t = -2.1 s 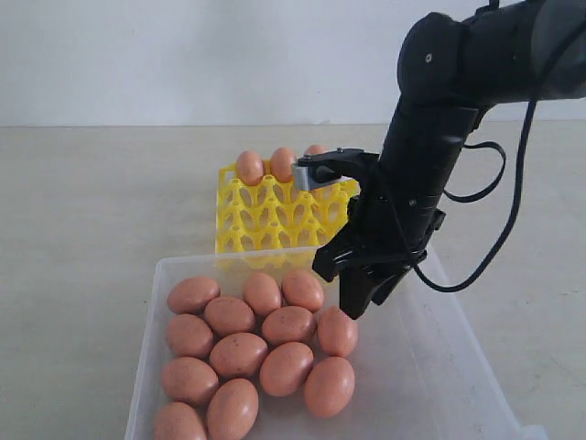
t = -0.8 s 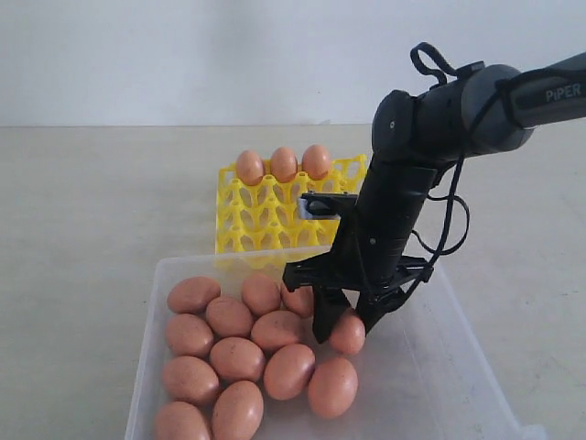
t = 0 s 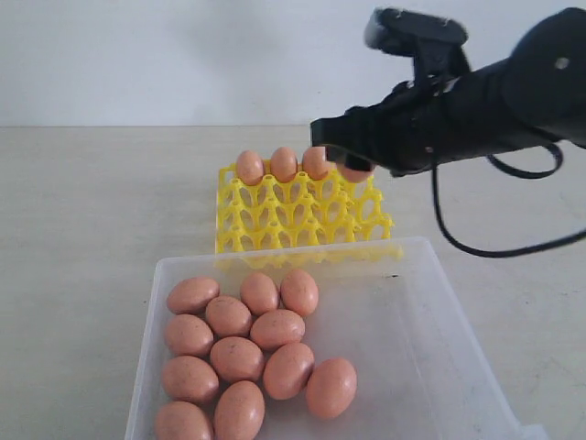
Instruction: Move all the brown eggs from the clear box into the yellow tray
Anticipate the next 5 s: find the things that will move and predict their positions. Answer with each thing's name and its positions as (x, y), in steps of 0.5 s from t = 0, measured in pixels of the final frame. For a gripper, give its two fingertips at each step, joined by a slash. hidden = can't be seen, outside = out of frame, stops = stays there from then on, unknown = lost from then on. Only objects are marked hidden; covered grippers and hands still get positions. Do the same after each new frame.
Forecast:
brown egg: (355, 164) (489, 40) (408, 18) (377, 131) (357, 117) (352, 135) (353, 134) (347, 153) (347, 159) stops
robot's right gripper: (330, 151)/(366, 151) (452, 49)/(501, 32) (382, 28)/(421, 10) (358, 134)/(379, 123) (328, 126)/(345, 120) (347, 145)/(365, 133) (340, 138)/(359, 127) (334, 157)/(352, 147) (331, 158)/(355, 145) (331, 124)/(357, 112) (376, 128)/(376, 128)

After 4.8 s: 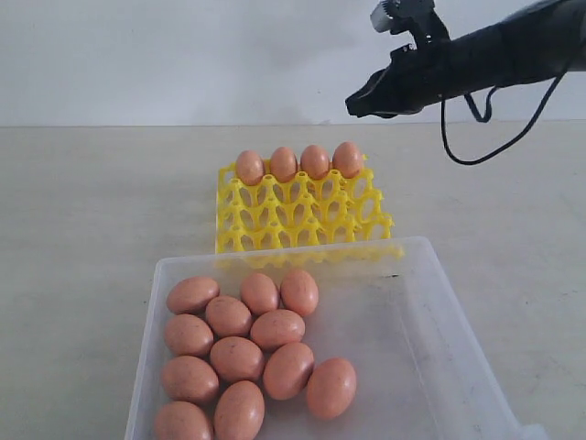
brown egg: (331, 388) (331, 388) (331, 388) (331, 388) (331, 388) (331, 388) (331, 388) (330, 388) (328, 388) (326, 388) (318, 363)
robot's right gripper: (352, 106)/(353, 105) (418, 146)/(419, 146) outside (425, 73)/(425, 73) (362, 386)/(365, 363) (323, 368)/(292, 310) (341, 392)/(307, 336) (346, 401)/(312, 344) (352, 421)/(319, 366) (344, 417)/(323, 370) (324, 394)/(335, 347)

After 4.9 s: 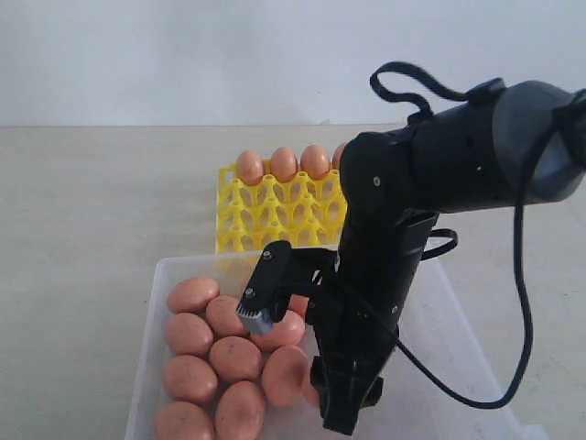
brown egg: (325, 385) (288, 275) (251, 166) (224, 87) (235, 131) (247, 175) (244, 184) stops
robot's right gripper: (335, 418)/(342, 370) (262, 233)/(296, 205) (331, 45)/(368, 69) (201, 136)/(224, 132) (231, 202)/(252, 188) (237, 193)/(257, 177) (236, 205)/(254, 184) (235, 207)/(261, 181) (246, 175)/(275, 149) (256, 144)/(256, 144) (391, 142)/(391, 142)

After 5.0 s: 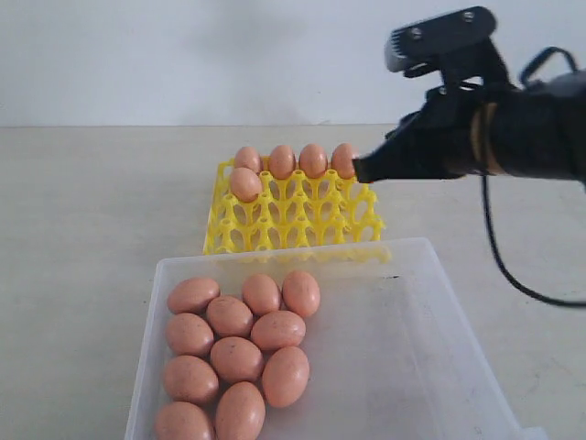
brown egg: (301, 293) (301, 293) (301, 293) (301, 293) (301, 294) (302, 295) (304, 298) (302, 309) (302, 311) (307, 310) (312, 309)
brown egg: (286, 377) (286, 377) (286, 377) (286, 377) (286, 377) (286, 377) (288, 379) (296, 386) (295, 387) (291, 381) (289, 376)
robot's right gripper: (391, 142)/(391, 142) (312, 289)/(312, 289) (417, 203)/(417, 203) (478, 330)/(478, 330) (305, 246)/(336, 236) (289, 281)/(321, 281) (288, 283)/(321, 284) (286, 293)/(319, 294) (287, 294)/(319, 294) (277, 299)/(328, 295) (283, 298)/(333, 291)

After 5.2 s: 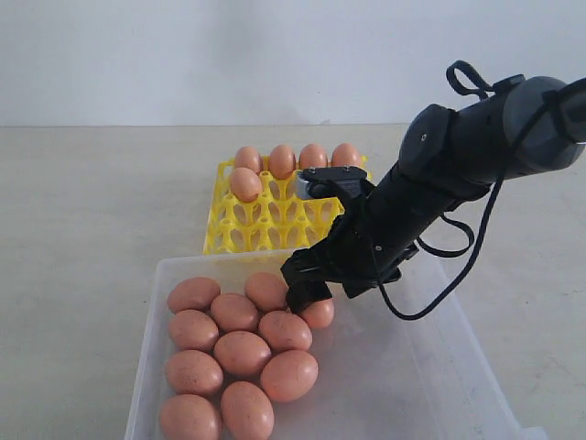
brown egg: (314, 309) (331, 299) (336, 279) (352, 173) (336, 105) (283, 112) (263, 137) (257, 172) (264, 177) (267, 180) (269, 182)
robot's right gripper: (294, 304)/(342, 291) (310, 296)/(338, 287) (307, 301)/(337, 294) (350, 137)/(387, 129) (380, 77)/(413, 44) (256, 131)/(285, 125) (248, 121)/(274, 122) (242, 176)/(265, 167) (253, 184)/(276, 172) (252, 187)/(279, 171) (245, 130)/(275, 112)

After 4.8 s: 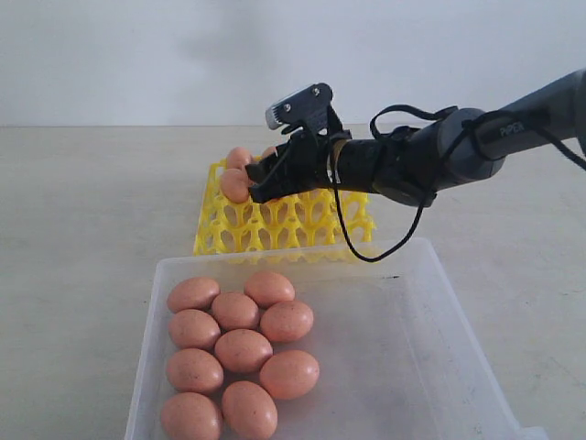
robot's right gripper: (250, 169)/(277, 151) (313, 98)/(318, 96) (476, 202)/(476, 201) (298, 273)/(298, 273) (305, 273)/(305, 273) (305, 280)/(306, 280) (312, 298)/(312, 298) outside/(327, 386) (297, 402)/(285, 340) (282, 372)/(273, 313) (290, 402)/(281, 344)

